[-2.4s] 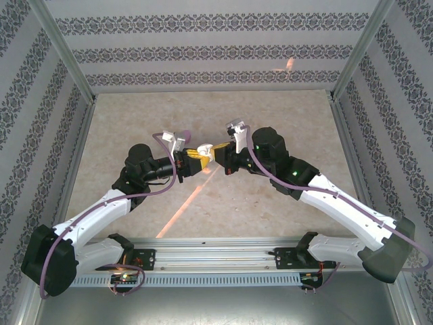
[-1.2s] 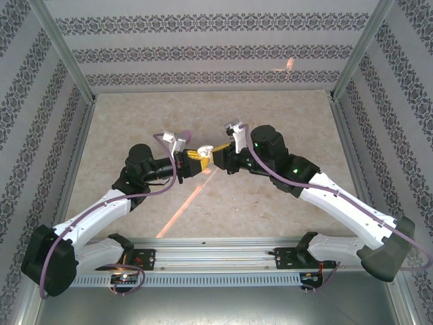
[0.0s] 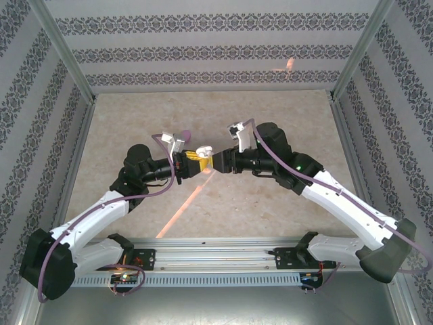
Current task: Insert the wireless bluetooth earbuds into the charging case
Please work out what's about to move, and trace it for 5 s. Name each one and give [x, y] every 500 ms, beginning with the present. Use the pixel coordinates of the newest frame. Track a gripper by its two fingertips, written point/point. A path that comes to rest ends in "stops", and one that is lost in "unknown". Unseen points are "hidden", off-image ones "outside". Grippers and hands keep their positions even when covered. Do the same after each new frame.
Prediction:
white round charging case: [204, 154] [205, 156] [207, 161] [208, 160] [201, 150] [175, 142] hidden hidden hidden hidden hidden
robot's left gripper: [206, 158]/[207, 160] [206, 160]/[207, 163] [208, 165]/[208, 168] [209, 163]/[210, 166] [207, 152]/[207, 154] [175, 143]/[178, 143] [157, 141]/[160, 140] [157, 140]/[162, 138] [149, 142]/[159, 139] [162, 137]/[174, 136] [180, 139]/[192, 140]
robot's right gripper: [210, 160]/[217, 157] [216, 153]/[223, 151] [213, 151]/[217, 151] [213, 154]/[218, 154] [213, 155]/[219, 154] [221, 152]/[228, 152] [229, 149]/[237, 152] [225, 138]/[232, 142] [232, 138]/[239, 142] [235, 142]/[242, 146] [233, 144]/[241, 149]

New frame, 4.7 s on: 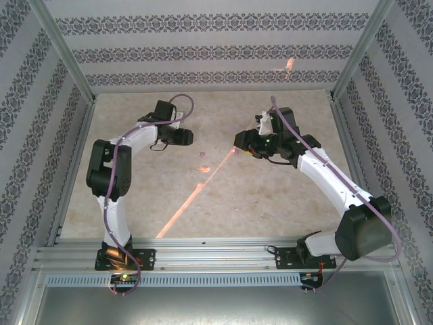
pink charging case: hidden hidden hidden [193, 144] [197, 145] [204, 149] [211, 152] [212, 146] [212, 141] [212, 138] [212, 136]
robot's left gripper: [177, 139]/[189, 140] [180, 139]/[192, 141] [183, 138]/[191, 139] [185, 147]/[191, 148] [204, 151]/[209, 155] [215, 154]/[218, 159] [217, 153]/[219, 158] [204, 146]/[208, 158] [209, 139]/[212, 150] [212, 134]/[215, 145] [213, 134]/[215, 143]
robot's right gripper: [233, 143]/[240, 148] [233, 144]/[241, 149] [233, 144]/[241, 149] [235, 144]/[242, 149] [224, 145]/[232, 151] [217, 151]/[226, 157] [218, 153]/[221, 155] [218, 148]/[220, 151] [214, 139]/[216, 143] [214, 135]/[215, 140] [214, 135]/[215, 139]

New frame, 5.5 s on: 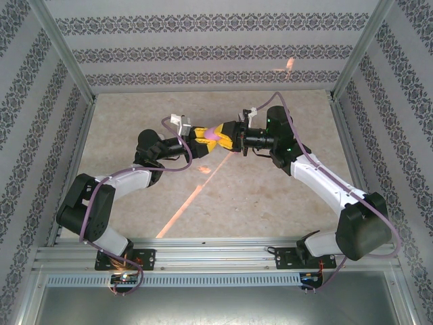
pink charging case: [212, 134] [212, 135] [211, 135] [211, 135] [211, 135] [213, 134] [213, 136] [210, 143] [208, 150] stops
robot's left gripper: [214, 134]/[215, 141] [214, 133]/[216, 142] [214, 132]/[216, 141] [213, 130]/[216, 141] [213, 129]/[216, 142] [215, 133]/[217, 139] [215, 133]/[216, 140] [211, 142]/[212, 150] [209, 152]/[208, 160] stops
robot's right gripper: [214, 134]/[215, 138] [214, 134]/[215, 138] [213, 136]/[214, 141] [214, 136]/[215, 140] [214, 135]/[215, 140] [216, 133]/[216, 138] [217, 131]/[220, 141] [222, 137]/[228, 135] [211, 160]/[217, 151] [209, 160]/[213, 154] [210, 154]/[214, 151]

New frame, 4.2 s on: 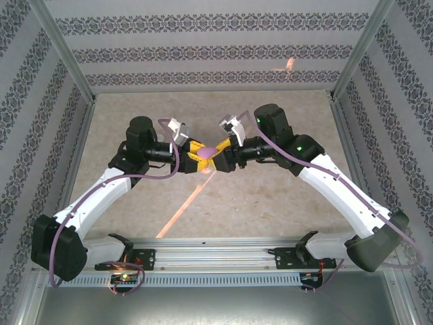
robot's right gripper: [209, 161]/[214, 153] [209, 159]/[213, 153] [210, 152]/[214, 149] [213, 143]/[219, 141] [216, 138]/[224, 138] [213, 149]/[222, 147] [209, 161]/[218, 151] [210, 155]/[217, 147] [208, 149]/[215, 142] [210, 145]/[211, 143] [208, 147]/[209, 145]

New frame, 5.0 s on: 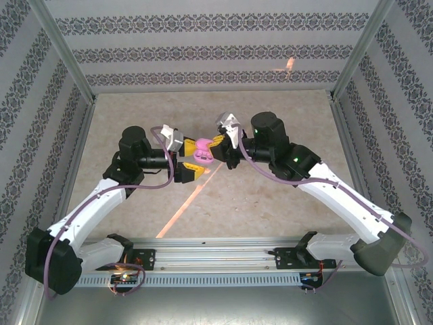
pink charging case: [204, 151] [204, 150] [205, 150] [206, 149] [204, 153] [202, 157] [200, 160] [199, 158] [198, 156] stops
robot's left gripper: [204, 150]/[204, 169] [205, 152]/[205, 166] [206, 155]/[206, 162] [205, 153]/[206, 160] [198, 155]/[200, 161] [198, 160]/[200, 165] [199, 162]/[200, 167] [199, 161]/[200, 166] [200, 159]/[200, 166] [199, 157]/[199, 163] [197, 156]/[198, 162]
robot's right gripper: [208, 147]/[209, 145] [207, 148]/[208, 147] [208, 148]/[209, 145] [204, 155]/[213, 143] [214, 139]/[226, 132] [210, 158]/[222, 147] [202, 166]/[213, 150] [201, 157]/[208, 147] [200, 152]/[208, 142] [197, 153]/[206, 144] [199, 150]/[209, 142]

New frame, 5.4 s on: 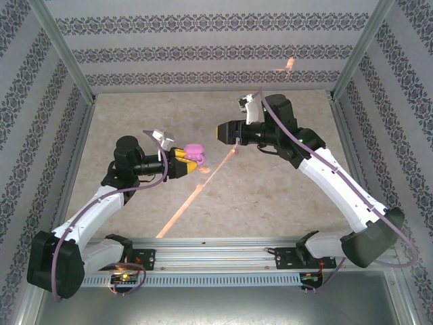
robot's right gripper: [216, 131]/[227, 130] [212, 143]/[221, 148] [200, 155]/[206, 160] [199, 152]/[205, 156] [200, 152]/[205, 156] [200, 153]/[204, 156] [203, 154]/[205, 155] [214, 157]/[216, 158] [205, 146]/[211, 149] stops

